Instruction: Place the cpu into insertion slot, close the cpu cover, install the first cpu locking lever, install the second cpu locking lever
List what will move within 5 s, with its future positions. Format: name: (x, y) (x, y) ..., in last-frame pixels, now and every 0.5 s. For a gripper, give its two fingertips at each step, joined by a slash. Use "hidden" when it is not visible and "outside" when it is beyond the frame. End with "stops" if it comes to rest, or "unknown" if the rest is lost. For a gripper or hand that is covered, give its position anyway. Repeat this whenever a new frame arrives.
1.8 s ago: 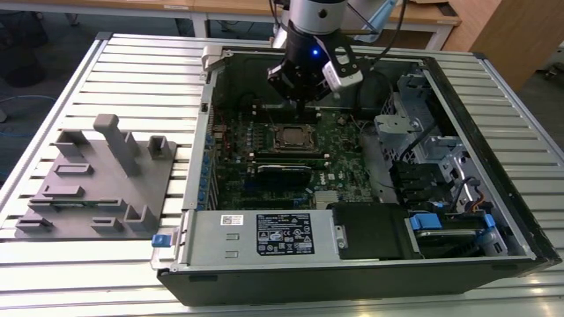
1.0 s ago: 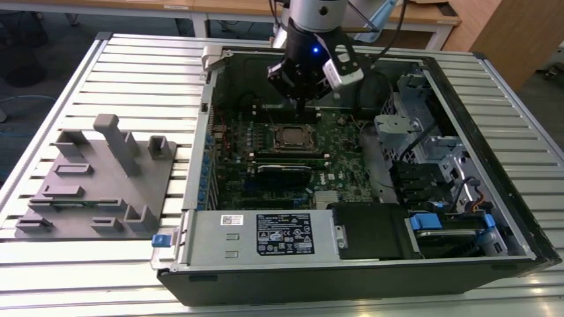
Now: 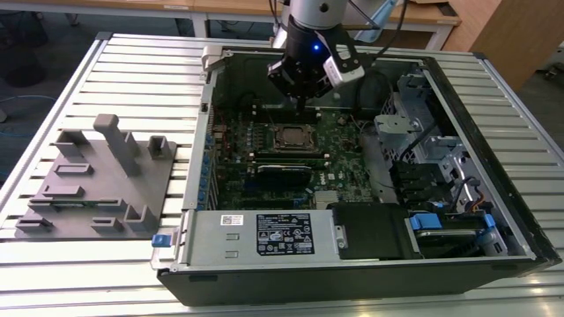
gripper: (299, 117)/(299, 117) (298, 117)/(298, 117) (297, 117)/(297, 117) (297, 117)/(297, 117) (295, 117)/(295, 117) (294, 117)/(294, 117) (293, 117)/(293, 117) (292, 117)/(292, 117) (289, 117)/(289, 117) stops

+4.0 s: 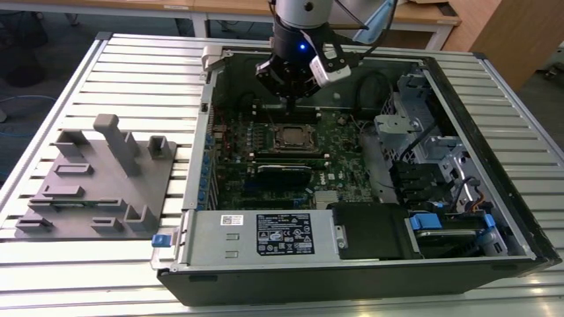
gripper: (289, 117)/(289, 117) (289, 118)/(288, 118) (287, 118)/(287, 118) (286, 118)/(286, 118) (285, 118)/(285, 118) (284, 118)/(284, 118) (282, 118)/(282, 118) (282, 118)/(282, 118) (280, 118)/(280, 118) (279, 118)/(279, 118) (275, 118)/(275, 118)

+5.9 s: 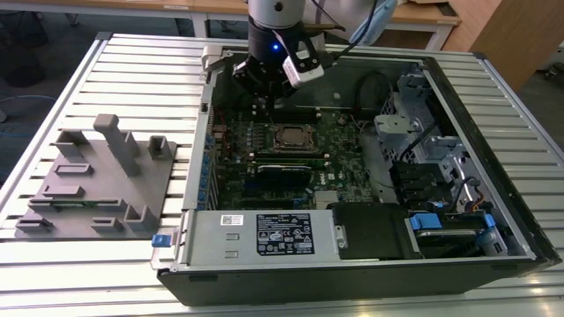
gripper: (271, 118)/(271, 118) (268, 118)/(268, 118) (266, 118)/(266, 118) (265, 118)/(265, 118) (263, 118)/(263, 118) (262, 117)/(262, 117) stops

